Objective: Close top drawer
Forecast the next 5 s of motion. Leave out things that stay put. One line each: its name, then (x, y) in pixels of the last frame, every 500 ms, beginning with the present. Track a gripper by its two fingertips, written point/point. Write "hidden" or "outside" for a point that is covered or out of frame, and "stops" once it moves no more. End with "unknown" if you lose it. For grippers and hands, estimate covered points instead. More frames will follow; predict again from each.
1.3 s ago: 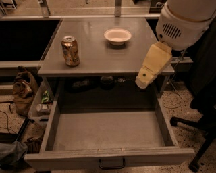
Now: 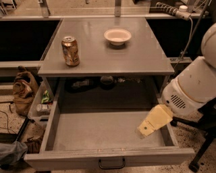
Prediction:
gray top drawer: (109, 124) (109, 124) (109, 124) (109, 124) (109, 124) (109, 124) (109, 124) (109, 124) (109, 118) (108, 108) (108, 105)
yellow robot gripper: (140, 137)/(137, 132) (137, 151)/(134, 146) (135, 164)/(132, 161) (133, 172)/(130, 172) (133, 172)/(129, 172) (133, 172)/(130, 172) (132, 172)/(129, 172) (129, 172)/(126, 172) (130, 172)/(127, 172) (134, 172)/(132, 172) (136, 170)/(134, 165)

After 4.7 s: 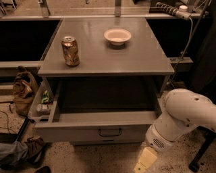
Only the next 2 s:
gray top drawer: (108, 105) (108, 103) (108, 96) (107, 88) (107, 88)
yellow robot gripper: (136, 172)/(133, 171) (136, 163)/(134, 158) (136, 144)/(134, 140) (133, 132)/(131, 128) (133, 129)/(132, 126)

